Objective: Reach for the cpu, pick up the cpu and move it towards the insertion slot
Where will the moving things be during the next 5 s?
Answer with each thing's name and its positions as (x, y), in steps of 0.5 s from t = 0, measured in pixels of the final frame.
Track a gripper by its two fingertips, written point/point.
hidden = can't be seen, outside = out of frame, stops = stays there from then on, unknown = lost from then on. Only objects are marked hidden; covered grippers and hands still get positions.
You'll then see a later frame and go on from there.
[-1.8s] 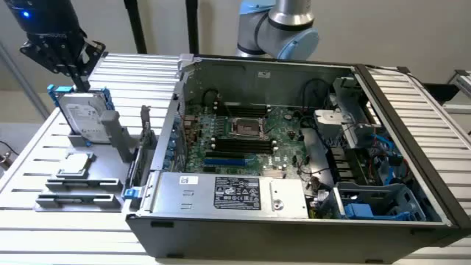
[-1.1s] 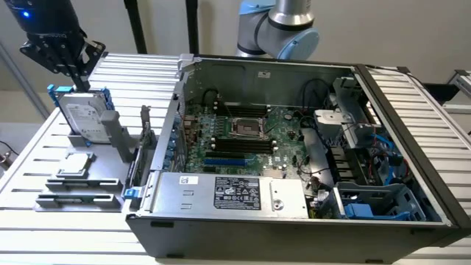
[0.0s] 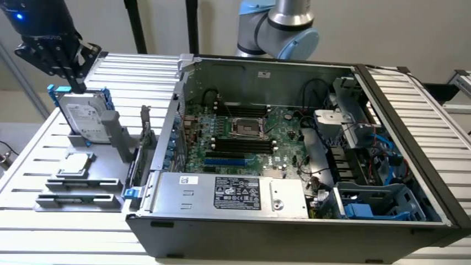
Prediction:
gripper: (81, 90)/(81, 90) (72, 94)/(71, 94) (62, 99)/(61, 99) (53, 102)/(52, 102) (44, 105)/(44, 105) (43, 105)/(43, 105) (44, 105)/(41, 105) (50, 105)/(34, 105) (55, 105)/(27, 104) (60, 106)/(23, 104) (62, 109)/(25, 108)

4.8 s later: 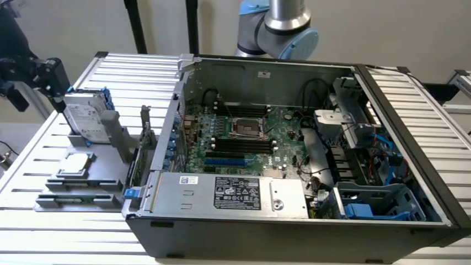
gripper: (61, 108)/(24, 106) (63, 111)/(27, 110) (65, 115)/(29, 113) (67, 118)/(32, 117) (68, 122)/(34, 121) (70, 125)/(36, 124) (72, 128)/(38, 127) (73, 131)/(40, 130) (75, 135)/(42, 134) (76, 139)/(43, 138) (77, 143)/(45, 142)

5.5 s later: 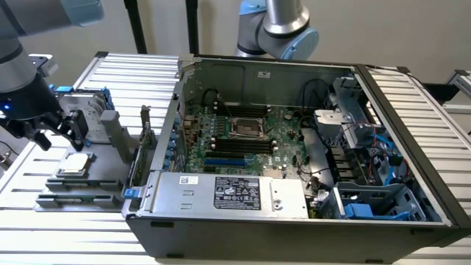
gripper: (78, 146)/(46, 145) (80, 149)/(48, 148) (82, 152)/(50, 151) (83, 154)/(52, 154) (85, 157)/(54, 156) (86, 158)/(55, 157) stops

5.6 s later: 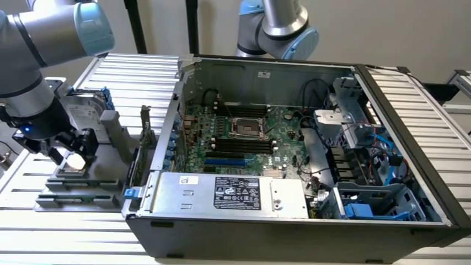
silver square CPU: (74, 163) (74, 163) (74, 163) (74, 163) (74, 163) (74, 162) (72, 159) (68, 154) (66, 146) (63, 138) (60, 130)
gripper: (88, 159)/(58, 158) (88, 159)/(58, 159) (86, 160)/(61, 159) (84, 160)/(63, 159) (84, 160)/(63, 159) (84, 159)/(62, 159) (82, 156)/(60, 156) (79, 151)/(56, 150) (75, 145)/(51, 144) (71, 138)/(47, 137) (70, 130)/(45, 130)

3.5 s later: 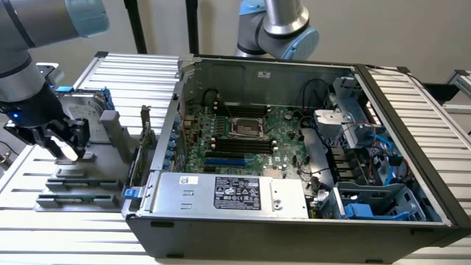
silver square CPU: (68, 154) (66, 146) (63, 138) (60, 130) (59, 122) (66, 114) (73, 106) (81, 100) (93, 98) (106, 96) (119, 94)
gripper: (79, 151)/(56, 150) (75, 145)/(51, 144) (71, 138)/(47, 137) (70, 130)/(45, 130) (73, 123)/(47, 122) (81, 115)/(54, 114) (90, 107)/(62, 105) (101, 101)/(72, 99) (114, 99)/(85, 97) (127, 98)/(98, 96) (140, 97)/(112, 95)

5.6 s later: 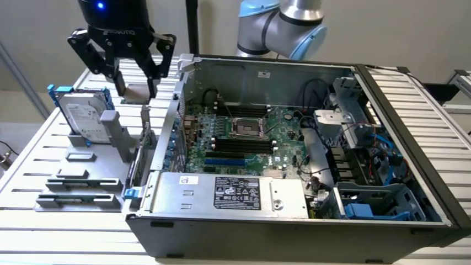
silver square CPU: (136, 93) (150, 93) (164, 93) (179, 93) (193, 93) (203, 90) (214, 88) (224, 85) (235, 82) (241, 78) (245, 73)
gripper: (156, 97)/(129, 95) (170, 97)/(143, 95) (183, 97)/(157, 96) (197, 98)/(170, 96) (210, 98)/(184, 96) (221, 96)/(196, 94) (231, 93)/(206, 92) (240, 91)/(216, 89) (249, 88)/(225, 86) (254, 83)/(231, 81) (258, 78)/(236, 76)

